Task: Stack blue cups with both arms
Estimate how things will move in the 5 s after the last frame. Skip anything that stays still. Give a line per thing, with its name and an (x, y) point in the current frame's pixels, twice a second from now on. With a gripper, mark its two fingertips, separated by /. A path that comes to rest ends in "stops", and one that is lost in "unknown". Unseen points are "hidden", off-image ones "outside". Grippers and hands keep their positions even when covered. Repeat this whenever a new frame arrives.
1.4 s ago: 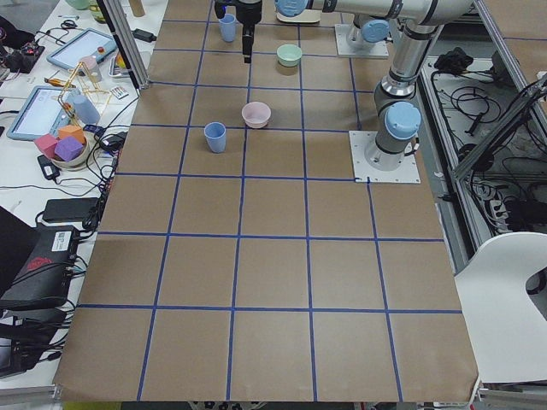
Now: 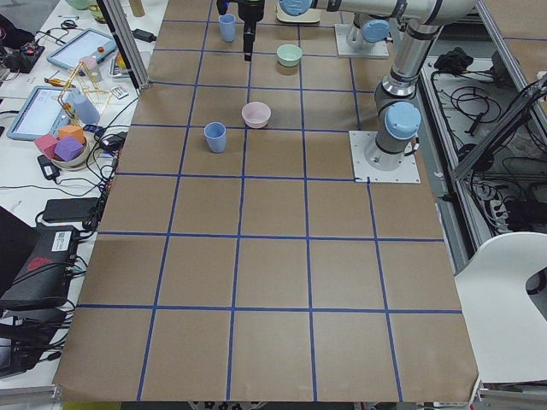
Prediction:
blue cup: (215, 138) (215, 138) (215, 138) (215, 138) (215, 138) (215, 129) (213, 112) (212, 95) (207, 78) stops
right gripper: (248, 61)/(248, 56) (234, 78)/(234, 73) (221, 95)/(221, 89) (209, 112)/(209, 105) (210, 125)/(210, 120) (210, 124)/(210, 119) (211, 105)/(211, 101) (211, 87)/(211, 84) (206, 71)/(206, 67) (206, 68)/(206, 65) (211, 65)/(211, 61)

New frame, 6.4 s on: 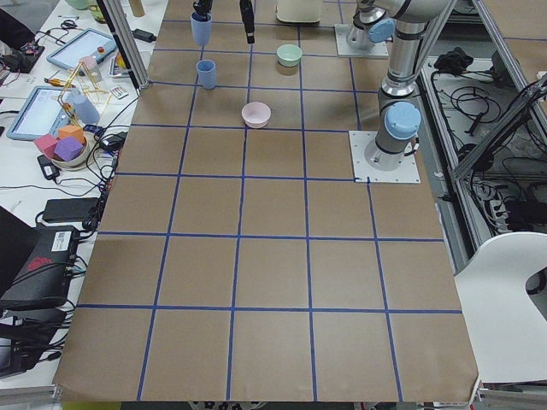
blue cup: (201, 29) (202, 42) (203, 52) (203, 56) (204, 61) stops
right gripper: (251, 44)/(251, 39) (251, 56)/(251, 51) (251, 65)/(251, 60) stops
left gripper: (202, 20)/(206, 17) (202, 33)/(207, 29) (203, 43)/(209, 38) (204, 45)/(212, 38) (206, 47)/(215, 39) (207, 46)/(218, 36) (209, 30)/(220, 21) outside outside outside outside

